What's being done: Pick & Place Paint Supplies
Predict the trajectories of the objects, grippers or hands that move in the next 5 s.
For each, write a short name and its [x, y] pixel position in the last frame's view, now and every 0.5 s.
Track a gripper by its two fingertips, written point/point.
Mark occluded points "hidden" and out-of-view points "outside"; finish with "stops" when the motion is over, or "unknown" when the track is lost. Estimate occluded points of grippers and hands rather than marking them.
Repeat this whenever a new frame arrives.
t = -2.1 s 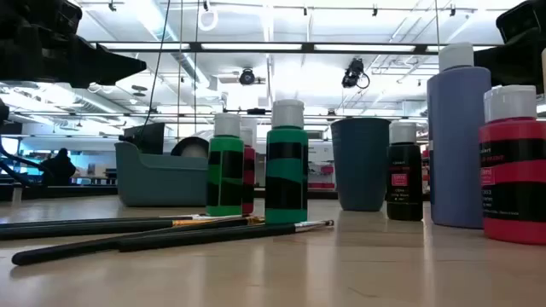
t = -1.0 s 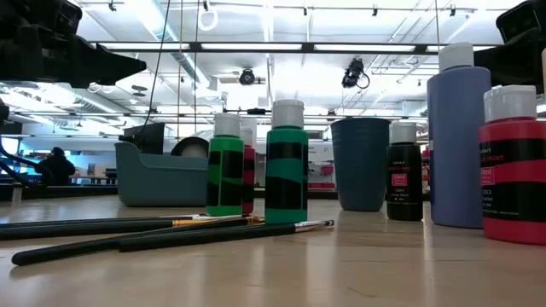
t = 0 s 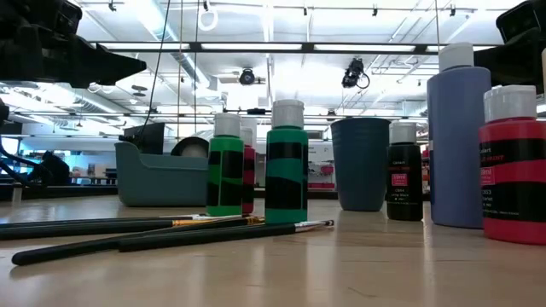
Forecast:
robot's left gripper: [145, 68]/[139, 67] [145, 68]/[139, 67] [145, 68]/[140, 67] [145, 67]/[140, 66] [142, 47]/[136, 43] [132, 15]/[115, 1] outside outside outside outside outside
robot's right gripper: [456, 62]/[446, 67] [456, 62]/[446, 67] [456, 62]/[446, 67] [456, 62]/[446, 67] [454, 59]/[444, 64] outside outside outside outside outside/[445, 4] outside/[436, 0]

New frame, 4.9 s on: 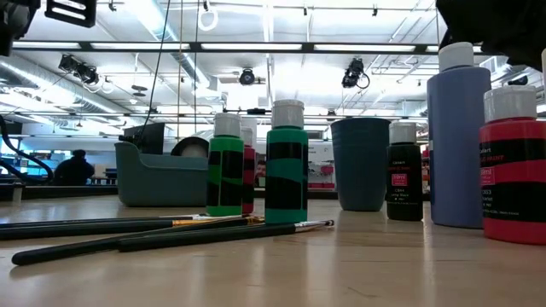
large turquoise paint bottle: hidden hidden hidden hidden [161, 53] [161, 110] [154, 143] [148, 150] stops
robot's left gripper: outside outside outside outside outside [176, 73]/[179, 70] [163, 101]/[169, 98] [155, 118]/[163, 114] [162, 99]/[172, 96] [179, 40]/[189, 38] [181, 26]/[190, 27]
robot's right gripper: outside/[435, 2] outside/[436, 1] outside/[436, 1] outside/[436, 0] outside outside outside outside outside outside/[432, 4] [447, 9]/[419, 25]

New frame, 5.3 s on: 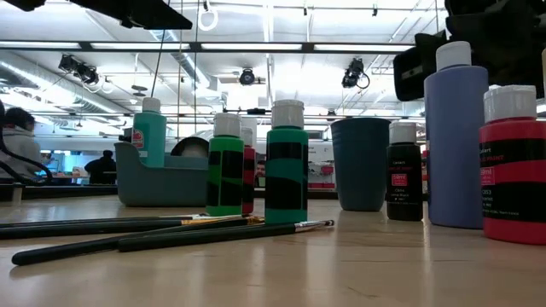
large lavender paint bottle: [457, 139] [453, 139] [452, 139] [449, 140] [376, 87] [286, 22] [227, 75] [185, 144] [186, 152] stops
robot's left gripper: [183, 24]/[191, 26] [186, 21]/[194, 22] [186, 21]/[194, 22] [186, 21]/[194, 22] [186, 19]/[194, 22] outside/[196, 1] stops
robot's right gripper: [442, 31]/[414, 45] [424, 13]/[397, 28] [452, 8]/[409, 28] [440, 39]/[404, 53] outside outside [186, 42]/[195, 47] [173, 96]/[181, 100] [170, 101]/[181, 106] [178, 56]/[190, 62] outside

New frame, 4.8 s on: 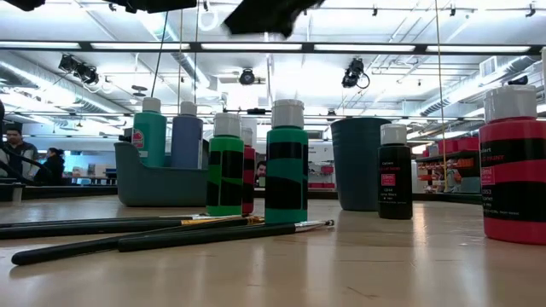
large yellow paint bottle: [544, 128] [544, 128] [544, 128] [544, 128] [544, 128] hidden hidden [497, 115] [385, 105] [272, 94] [232, 136]
small red paint bottle: [517, 166] [517, 166] [517, 166] [517, 166] [517, 166] [517, 166] [517, 166] [498, 166] [449, 165] [401, 165] [392, 165]
robot's left gripper: [189, 2]/[196, 4] [189, 3]/[196, 5] [189, 4]/[196, 4] [189, 4]/[196, 4] [189, 4]/[196, 4] [189, 4]/[196, 4] [189, 4]/[196, 4] [189, 4]/[196, 4] outside stops
robot's right gripper: [230, 20]/[234, 27] outside outside outside outside outside outside outside outside [249, 26]/[255, 32] [218, 92]/[225, 96]

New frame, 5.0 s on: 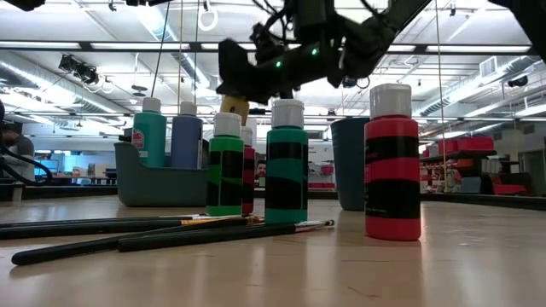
large yellow paint bottle: [232, 136] hidden [225, 155] stops
small blue paint bottle: hidden hidden hidden hidden hidden hidden hidden hidden [5, 172] [14, 200] [21, 199]
robot's left gripper: outside outside outside outside [194, 1]/outside outside outside outside outside [74, 85]/[46, 77] [140, 65]/[128, 54]
robot's right gripper: [218, 92]/[225, 96] [212, 119]/[222, 122] [203, 92]/[217, 97] [223, 35]/[234, 38] [254, 11]/[257, 21] [255, 9]/[258, 19] outside/[252, 3] outside/[252, 2] outside/[252, 2] outside/[252, 2] outside/[252, 6]

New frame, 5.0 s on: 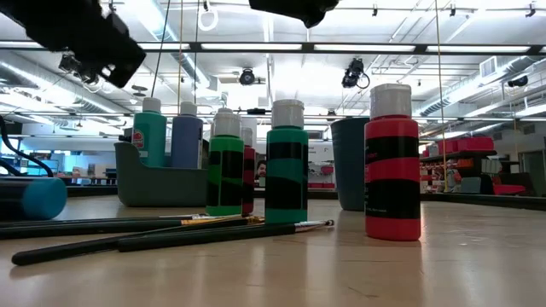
small blue paint bottle: [21, 199] [20, 199] [16, 199] [11, 200] [7, 200] [36, 174] [141, 62] [212, 33] [239, 39] [256, 40] [268, 44]
robot's left gripper: [141, 59]/[129, 47] [23, 152]/[13, 142] outside outside outside outside [138, 71]/[124, 72] [209, 44]/[202, 57] [227, 47]/[218, 62] [245, 29]/[236, 47] [255, 35]/[246, 52]
robot's right gripper: outside/[252, 5] [259, 13]/[258, 24] [257, 8]/[256, 18] [257, 7]/[256, 17] [259, 2]/[255, 14] outside/[253, 8] outside outside [252, 13]/[260, 21] [250, 18]/[253, 45] [251, 46]/[253, 63]

